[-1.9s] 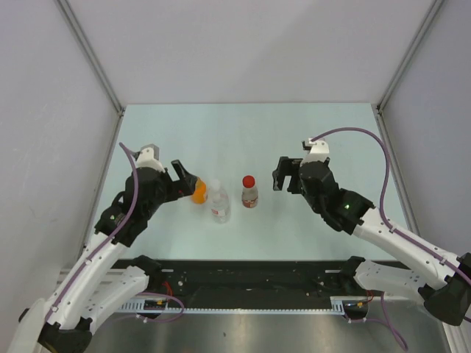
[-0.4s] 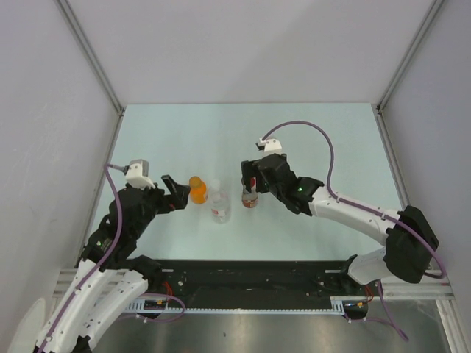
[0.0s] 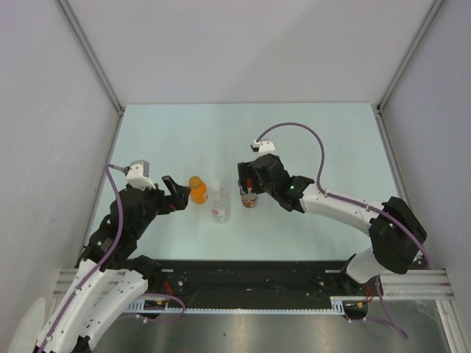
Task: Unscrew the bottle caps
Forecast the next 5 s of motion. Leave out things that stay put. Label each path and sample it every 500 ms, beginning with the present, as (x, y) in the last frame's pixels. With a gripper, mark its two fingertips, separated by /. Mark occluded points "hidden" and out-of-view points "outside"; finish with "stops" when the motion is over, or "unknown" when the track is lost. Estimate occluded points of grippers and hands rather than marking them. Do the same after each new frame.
clear bottle with red label: (249, 195) (249, 193) (260, 187) (272, 166) (268, 167) (262, 172) (259, 175) (258, 177) (259, 178) stops
red bottle cap: (249, 181) hidden hidden hidden (288, 147) (283, 149) (278, 152) (276, 153) (278, 154) (279, 156) (278, 158)
robot's left gripper: (165, 191)/(189, 188) (164, 191)/(188, 187) (151, 183)/(177, 178) (192, 142)/(212, 152) (234, 139)/(242, 161) (258, 158)/(264, 180) (264, 167)/(268, 190) (269, 175)/(272, 196) (268, 173)/(271, 197) (268, 172)/(271, 192) (268, 175)/(271, 193)
robot's right gripper: (240, 182)/(262, 177) (245, 179)/(255, 177) (258, 172)/(269, 170) (282, 147)/(293, 146) (279, 146)/(286, 145) (272, 152)/(277, 149) (269, 154)/(273, 150) (266, 156)/(271, 152) (267, 158)/(272, 154) stops

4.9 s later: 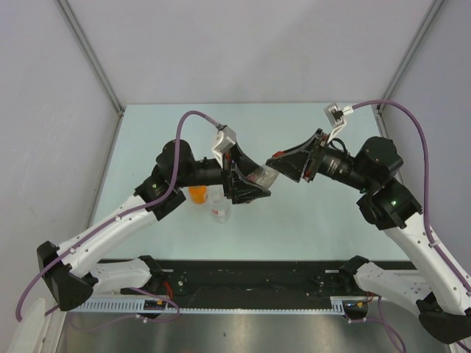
clear bottle with red label: (259, 181) (258, 183) (255, 188) (255, 180) (257, 172) (256, 168) (252, 166) (253, 168) (249, 170) (245, 176) (250, 191)
red bottle cap: (278, 157) (277, 161) (275, 170) (274, 162) (274, 153) (270, 148) (266, 146) (266, 149) (262, 150) (260, 156) (264, 168)
robot's left gripper: (268, 175)/(271, 193) (267, 177)/(269, 195) (264, 183)/(267, 201) (260, 176)/(268, 195) (257, 164)/(274, 181) (249, 158)/(269, 172) (248, 159)/(268, 173) (248, 161)/(268, 175) (246, 161)/(266, 175) (243, 167)/(260, 184) (252, 175)/(261, 197)
robot's right gripper: (267, 161)/(271, 156) (265, 163)/(270, 159) (267, 164)/(277, 154) (282, 156)/(296, 150) (277, 152)/(294, 154) (271, 151)/(286, 155) (264, 146)/(280, 150) (264, 146)/(274, 148) (262, 146)/(270, 148) (258, 154)/(266, 153) (259, 165)/(264, 158)

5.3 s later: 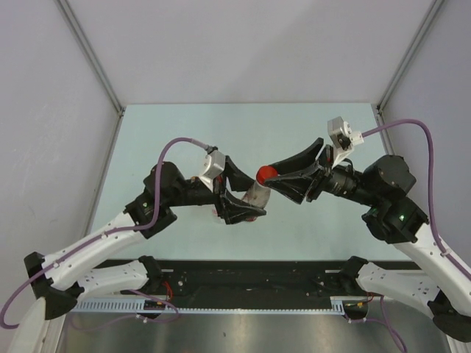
clear bottle with red label: (255, 199) (255, 213) (253, 221) (251, 224) (245, 217) (256, 179) (254, 173) (252, 169) (250, 166) (251, 166) (250, 172)
red bottle cap: (266, 175) (272, 192) (275, 205) (277, 210) (264, 202) (271, 156) (268, 151) (264, 147) (262, 145) (263, 147) (264, 153)
robot's left gripper: (266, 190)/(266, 213) (269, 209)/(259, 229) (270, 222)/(253, 236) (267, 227)/(250, 237) (265, 213)/(248, 232) (266, 174)/(268, 194) (247, 154)/(263, 170) (242, 156)/(261, 171) (244, 158)/(263, 174) (245, 159)/(263, 175) (248, 163)/(264, 182)
robot's right gripper: (262, 178)/(265, 166) (270, 196)/(269, 182) (276, 212)/(272, 195) (278, 216)/(274, 199) (276, 214)/(272, 185) (281, 194)/(285, 167) (278, 152)/(290, 144) (263, 147)/(278, 142) (257, 144)/(272, 140) (260, 143)/(266, 141) (260, 151)/(266, 147)

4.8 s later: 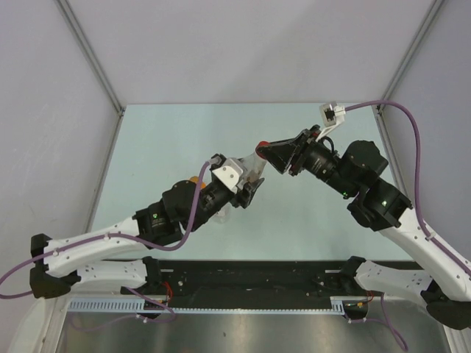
clear bottle with red label: (250, 168) (249, 182) (251, 202) (252, 216) (249, 208) (245, 187) (238, 168) (235, 165) (235, 166) stops
red bottle cap: (263, 149) (267, 164) (276, 189) (284, 207) (296, 189) (303, 169) hidden hidden (325, 154) stops
robot's left gripper: (246, 161)/(264, 178) (256, 173)/(265, 195) (270, 203)/(263, 225) (269, 217)/(252, 235) (269, 206)/(255, 227) (254, 185)/(250, 207) (242, 163)/(249, 182) (238, 159)/(247, 176) (238, 162)/(246, 180) stops
robot's right gripper: (260, 147)/(267, 144) (262, 164)/(267, 155) (272, 195)/(271, 180) (281, 216)/(276, 199) (289, 200)/(288, 184) (306, 129)/(316, 123) (332, 121)/(343, 124) (326, 145)/(334, 149) (324, 155)/(332, 159) stops

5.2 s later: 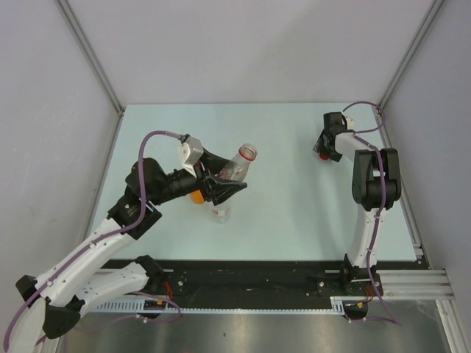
clear bottle with red label: (235, 169) (235, 169) (243, 170) (249, 172) (251, 179) (253, 178) (254, 176) (271, 165) (307, 149) (306, 145) (302, 145)
robot's left gripper: (238, 165)/(246, 183) (237, 164)/(246, 182) (243, 164)/(252, 180) (255, 170)/(261, 189) (259, 174)/(264, 192) (259, 173)/(264, 192) (255, 168)/(263, 193) (234, 152)/(250, 178) (198, 148)/(222, 168) (197, 159)/(221, 175) (194, 162)/(218, 178)
robot's right gripper: (320, 152)/(332, 158) (318, 152)/(334, 160) (303, 112)/(322, 120) (272, 140)/(285, 138) (256, 162)/(269, 155) (262, 164)/(269, 160) (263, 164)/(269, 161) (284, 148)/(293, 147) (312, 128)/(323, 130) (308, 123)/(318, 126) (302, 129)/(311, 131)

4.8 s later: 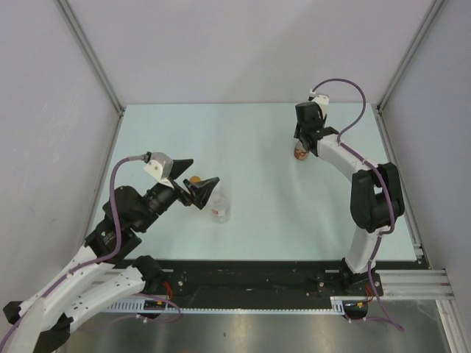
clear water bottle with white cap: (219, 202) (219, 202) (219, 202) (219, 202) (219, 202) (219, 202) (219, 202) (219, 202) (219, 202) (219, 202) (227, 193)
robot's left gripper: (195, 160)/(219, 177) (197, 164)/(221, 180) (199, 164)/(222, 180) (201, 166)/(223, 182) (201, 166)/(224, 182) (200, 166)/(223, 182) (169, 165)/(195, 166) (150, 182)/(175, 176) (149, 185)/(174, 179) (151, 186)/(176, 181) (172, 174)/(197, 179)
robot's right gripper: (303, 131)/(313, 133) (301, 129)/(311, 131) (301, 129)/(311, 131) (299, 132)/(314, 135) (296, 131)/(316, 134) (292, 124)/(314, 128) (232, 150)/(255, 143) (207, 187)/(228, 175) (203, 191)/(223, 179) (212, 184)/(219, 180) (236, 163)/(245, 159)

